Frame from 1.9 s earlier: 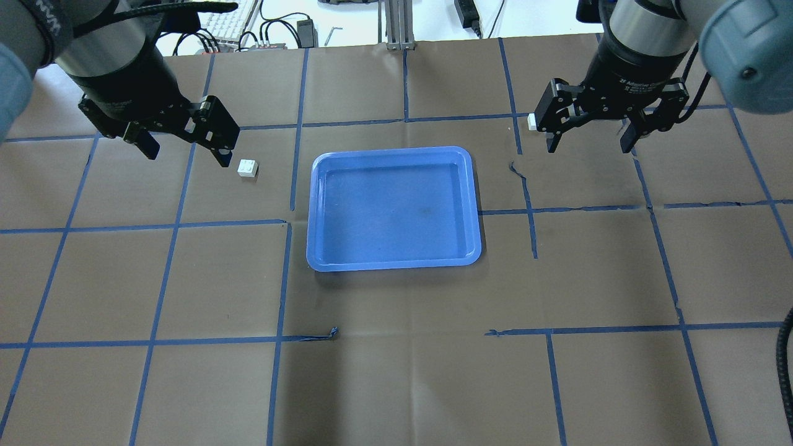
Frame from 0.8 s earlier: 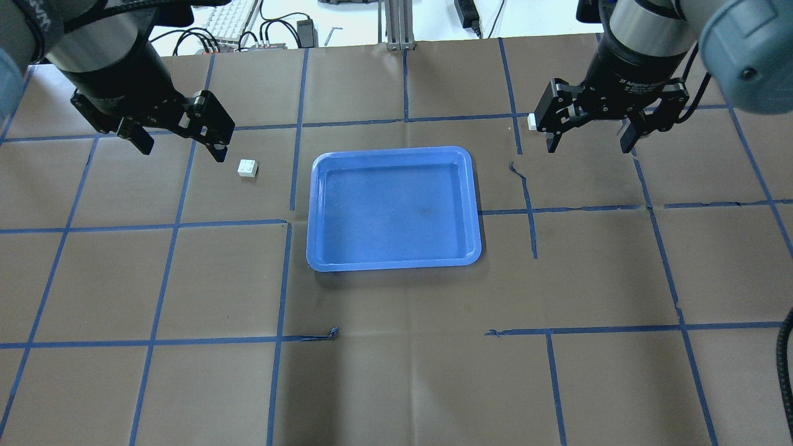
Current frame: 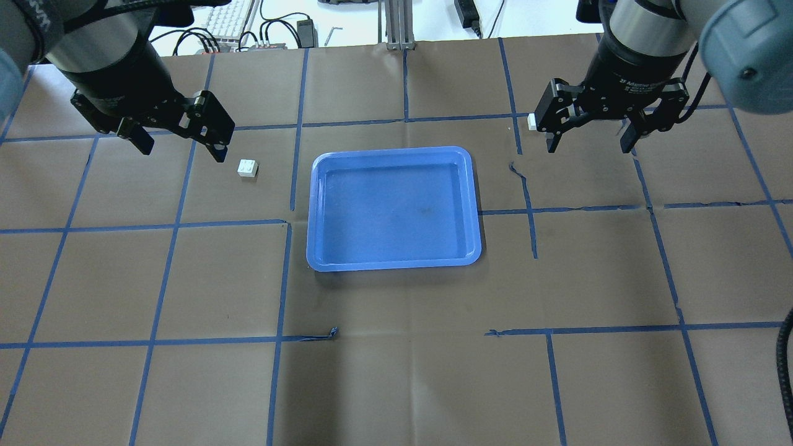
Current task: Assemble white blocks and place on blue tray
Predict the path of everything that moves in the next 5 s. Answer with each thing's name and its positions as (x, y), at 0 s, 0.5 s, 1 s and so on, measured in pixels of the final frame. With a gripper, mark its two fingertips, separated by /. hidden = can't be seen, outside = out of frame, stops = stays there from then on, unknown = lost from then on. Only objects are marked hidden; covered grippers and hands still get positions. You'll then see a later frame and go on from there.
white block: (248, 168) (248, 168) (248, 168) (248, 168) (248, 168) (248, 168) (251, 162) (300, 161) (365, 188) hidden hidden
robot's left gripper: (155, 150)/(222, 156) (151, 147)/(215, 151) (170, 131)/(222, 130) (209, 142)/(252, 142) (228, 161)/(266, 163) (237, 166)/(264, 167) (242, 162)/(257, 163) (294, 156)/(308, 162) (368, 180)/(375, 194) (384, 211)/(386, 225) (390, 212)/(391, 226)
robot's right gripper: (553, 147)/(620, 148) (553, 147)/(620, 148) (552, 147)/(619, 147) (552, 145)/(619, 144) (557, 147)/(615, 132) (579, 139)/(612, 103) (601, 97)/(601, 52) (598, 91)/(588, 51) (572, 110)/(561, 75) (556, 127)/(547, 94) (552, 137)/(544, 105)

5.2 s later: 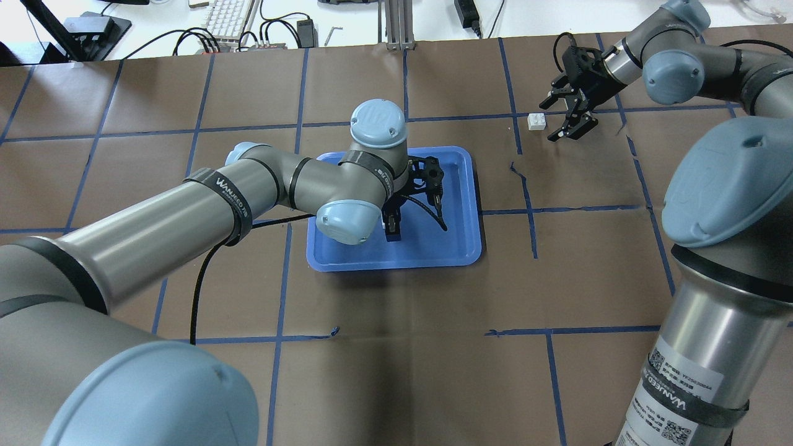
white block: (537, 121) (537, 123) (537, 122) (536, 114) (534, 102) (508, 116) (437, 164) (420, 196) (411, 216) (408, 217) (404, 218)
robot's left gripper: (391, 212)/(393, 230) (388, 196)/(392, 234) (358, 163)/(366, 209) (295, 144)/(328, 189) (214, 164)/(276, 184) (184, 165)/(254, 161) (167, 159)/(237, 155) (157, 157)/(228, 153) stops
robot's right gripper: (552, 137)/(544, 106) (548, 134)/(543, 112) (546, 128)/(543, 116) (547, 121)/(544, 109) (541, 106)/(537, 93) (503, 136)/(498, 122) (445, 172)/(444, 158) (427, 207)/(426, 192) (418, 224)/(417, 209) stops

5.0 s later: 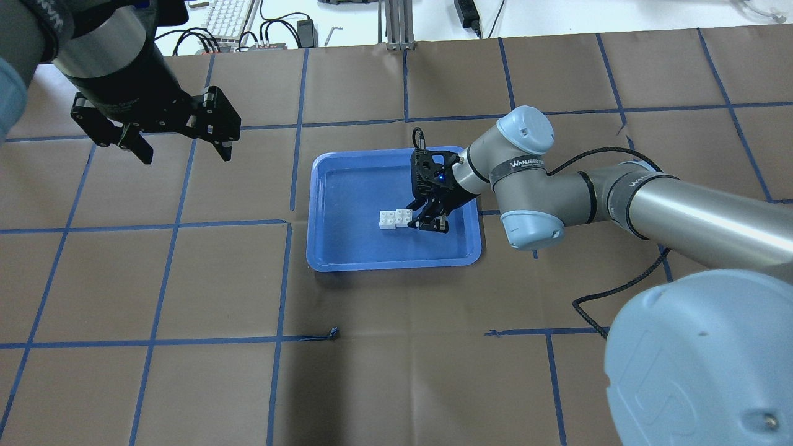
robot's right gripper: (412, 224)/(411, 210) (412, 226)/(411, 211) (411, 226)/(411, 212) (412, 227)/(411, 212) (411, 227)/(410, 211) (409, 230)/(408, 207) (413, 221)/(417, 184) (436, 207)/(452, 172) (494, 169)/(527, 142) (541, 146)/(594, 130) (560, 142)/(626, 133)

